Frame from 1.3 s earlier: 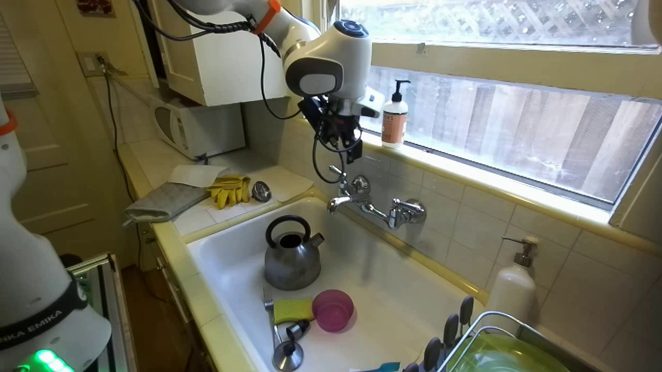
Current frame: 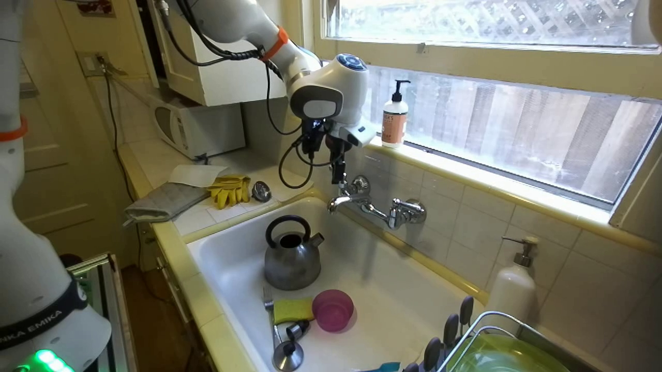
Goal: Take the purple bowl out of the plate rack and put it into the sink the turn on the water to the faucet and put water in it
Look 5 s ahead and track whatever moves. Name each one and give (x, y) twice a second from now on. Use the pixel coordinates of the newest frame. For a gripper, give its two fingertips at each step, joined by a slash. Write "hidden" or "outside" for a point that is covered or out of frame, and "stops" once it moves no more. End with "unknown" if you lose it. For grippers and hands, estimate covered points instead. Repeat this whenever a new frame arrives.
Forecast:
gripper: (335, 183)/(333, 163) (337, 184)/(335, 164) (337, 185)/(334, 165) (337, 187)/(335, 167) (338, 188)/(335, 169) (337, 188)/(334, 169) (337, 188)/(333, 169) (334, 189)/(331, 170) stops

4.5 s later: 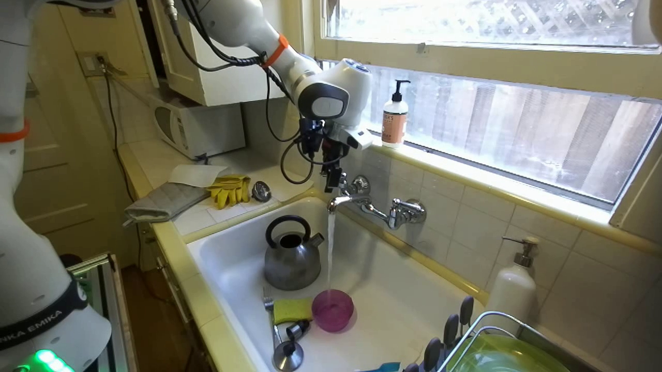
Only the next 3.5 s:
gripper: (328, 192)/(325, 173) (331, 191)/(326, 172) (330, 186)/(324, 167) (329, 182)/(322, 163) (329, 182)/(320, 163) (334, 170)/(320, 154) (339, 158)/(318, 145) (337, 162)/(310, 149)

